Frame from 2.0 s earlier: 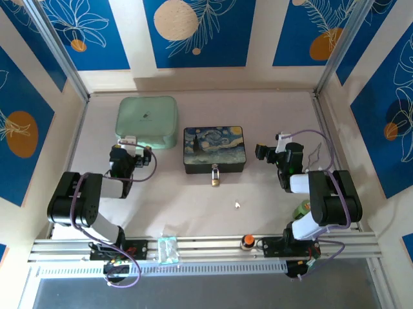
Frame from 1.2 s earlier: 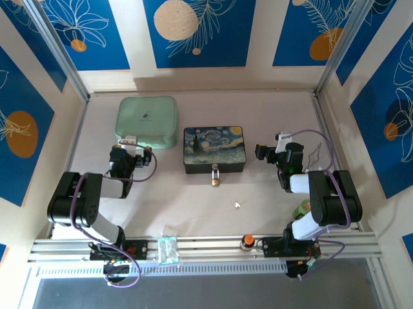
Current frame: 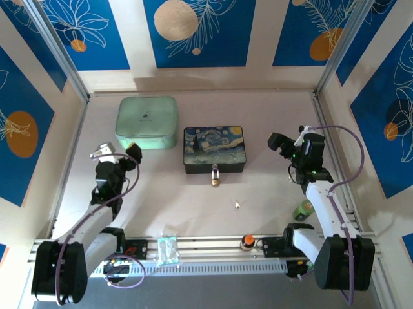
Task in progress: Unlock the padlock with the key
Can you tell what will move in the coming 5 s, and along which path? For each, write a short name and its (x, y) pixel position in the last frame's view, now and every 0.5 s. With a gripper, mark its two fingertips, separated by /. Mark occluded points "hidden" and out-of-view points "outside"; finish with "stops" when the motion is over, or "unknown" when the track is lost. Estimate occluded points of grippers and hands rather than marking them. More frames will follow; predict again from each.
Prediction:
robot's left gripper: (113, 152)/(132, 144) (151, 175)/(168, 171) (174, 187)/(192, 189) (180, 189)/(198, 191) (180, 188)/(198, 190) (182, 190)/(201, 192) (196, 186)/(214, 188) (193, 186)/(211, 188) (191, 185)/(209, 188) stops
robot's right gripper: (274, 136)/(293, 145) (243, 179)/(258, 182) (237, 207)/(246, 206) (238, 207)/(246, 206) (240, 206)/(245, 205) (241, 205)/(241, 205) (233, 204)/(233, 204) (228, 208)/(228, 208) (235, 212)/(243, 210) (232, 206)/(241, 206) (233, 210)/(240, 209)

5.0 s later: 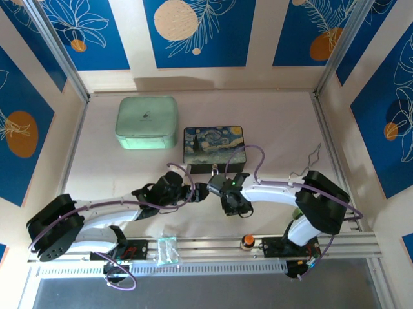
robot's left gripper: (188, 185)/(207, 187) (186, 185)/(205, 187) (186, 186)/(204, 188) (186, 186)/(204, 187) (184, 185)/(200, 180) (175, 187)/(190, 180) (174, 187)/(190, 181) (180, 190)/(195, 184) (191, 194)/(199, 182) (194, 195)/(197, 178) (195, 188)/(194, 173)
robot's right gripper: (233, 210)/(240, 209) (233, 211)/(239, 210) (236, 210)/(237, 210) (235, 210)/(235, 210) (223, 199)/(223, 199) (219, 206)/(219, 205) (231, 211)/(231, 211) (227, 203)/(227, 203) (211, 189)/(211, 189) (199, 182)/(199, 182) (196, 187)/(196, 187)

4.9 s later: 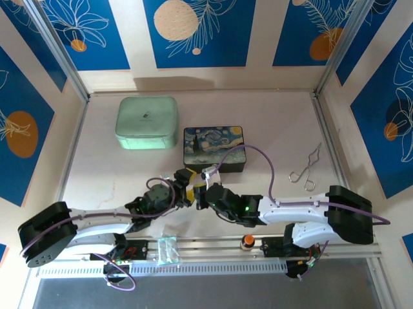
small silver key: hidden hidden (195, 189) (197, 188) hidden (194, 189) (194, 190) (192, 190) (191, 188) (191, 184) (194, 177)
robot's left gripper: (195, 189)/(195, 173) (195, 187)/(194, 175) (194, 182)/(193, 179) (194, 191)/(194, 175) (201, 187)/(200, 174) (194, 183)/(193, 176) (191, 190)/(192, 177) (195, 189)/(195, 179) (190, 184)/(190, 184) (187, 178)/(187, 178) (195, 167)/(195, 166)
robot's right gripper: (196, 186)/(196, 186) (195, 189)/(195, 189) (198, 190)/(198, 190) (201, 187)/(201, 187) (193, 188)/(193, 188) (197, 188)/(197, 188) (198, 190)/(198, 190) (194, 193)/(194, 193) (192, 191)/(192, 191) (197, 189)/(206, 185) (199, 182)/(202, 178)

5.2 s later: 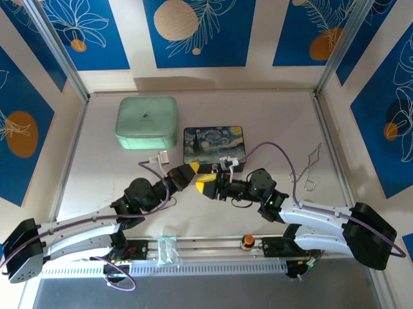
small silver key: (197, 174) (197, 173) (196, 171) (198, 174) (200, 177) (197, 177) (195, 173) (195, 166) (194, 164) (192, 164) (190, 164)
robot's left gripper: (197, 164)/(197, 163) (198, 164)/(198, 164) (197, 161)/(197, 161) (192, 158)/(197, 159) (196, 168)/(200, 169) (198, 169)/(199, 169) (194, 164)/(194, 164) (193, 156)/(193, 156) (191, 156)/(191, 156) (190, 156)/(190, 156) (187, 157)/(187, 157)
robot's right gripper: (197, 182)/(199, 178) (196, 175)/(197, 173) (196, 171)/(196, 171) (199, 175)/(199, 175) (199, 178)/(199, 178) (199, 179)/(199, 179) (203, 174)/(209, 171) (199, 163)/(201, 164) (195, 161)/(196, 162) (192, 162)/(193, 163) (191, 163)/(191, 163)

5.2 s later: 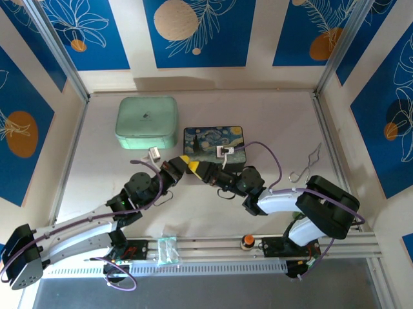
small silver key: (189, 164) (204, 167) (219, 169) (232, 172) (233, 177) (233, 182) (232, 186) (229, 188) (232, 187) (230, 180) (228, 175)
robot's left gripper: (187, 157)/(187, 157) (178, 162)/(182, 157) (186, 167)/(202, 166) (200, 179)/(214, 181) (212, 176)/(222, 178) (215, 177)/(219, 178) (216, 178)/(219, 179) (214, 179)/(216, 178) (216, 177)/(217, 175) (217, 176)/(219, 174) (221, 172)/(222, 170)
robot's right gripper: (191, 163)/(191, 163) (196, 165)/(196, 165) (218, 163)/(218, 163) (235, 172)/(235, 172) (239, 177)/(239, 177) (238, 182)/(238, 182) (236, 186)/(236, 186) (231, 189)/(231, 189) (235, 189)/(235, 189) (232, 180)/(232, 180) (230, 176)/(230, 176)

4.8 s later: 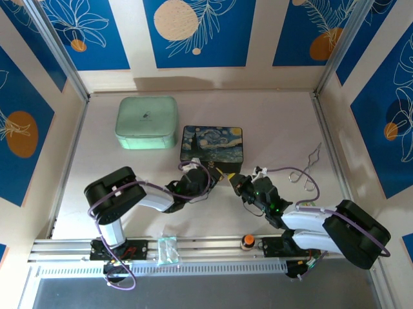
small silver key: (228, 175) (228, 175) (229, 178) (233, 175) stops
brass padlock: (217, 174) (220, 171) (222, 168) (223, 167) (225, 167) (228, 168) (229, 168) stops
Starry Night tin box: (212, 149) (213, 148) (215, 148) (216, 147) (218, 148) (221, 148) stops
robot's left gripper: (219, 174)/(220, 172) (222, 171)/(223, 169) (225, 168)/(226, 166) (226, 167)/(226, 165) (227, 167)/(228, 165) (231, 168)/(232, 166) stops
robot's right gripper: (230, 176)/(230, 176) (230, 177)/(230, 177) (233, 181)/(233, 182) (236, 175)/(236, 175) (238, 175)/(238, 175) (236, 177)/(236, 177) (237, 176)/(237, 176) stops

